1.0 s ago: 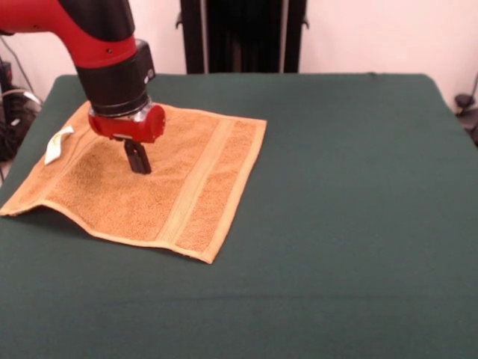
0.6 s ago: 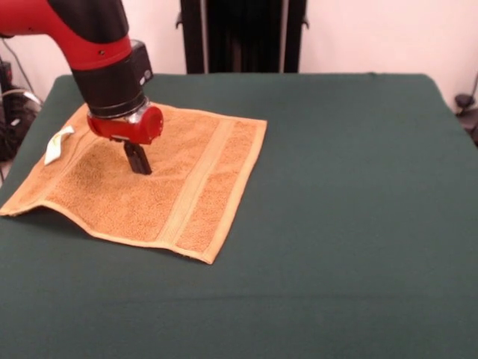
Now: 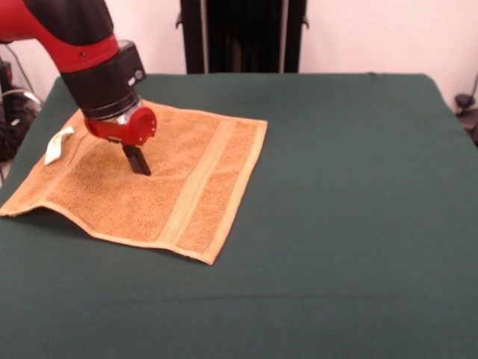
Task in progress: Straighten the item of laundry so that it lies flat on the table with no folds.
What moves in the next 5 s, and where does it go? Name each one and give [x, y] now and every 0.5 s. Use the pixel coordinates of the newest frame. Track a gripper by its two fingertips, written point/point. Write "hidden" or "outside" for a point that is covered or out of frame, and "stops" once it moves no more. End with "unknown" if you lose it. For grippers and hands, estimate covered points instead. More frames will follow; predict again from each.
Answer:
orange towel: [147, 178] [148, 179] [172, 185] [225, 191] [247, 190] [244, 191] [238, 193] [234, 194] stops
gripper: [146, 176]/[146, 176] [147, 177]/[147, 177] [174, 182]/[174, 182] [246, 189]/[246, 189] [263, 189]/[263, 189] [264, 191]/[264, 191] [240, 194]/[240, 194] [186, 201]/[186, 201] [155, 186]/[155, 186] [128, 153]/[128, 153] [100, 174]/[100, 174]

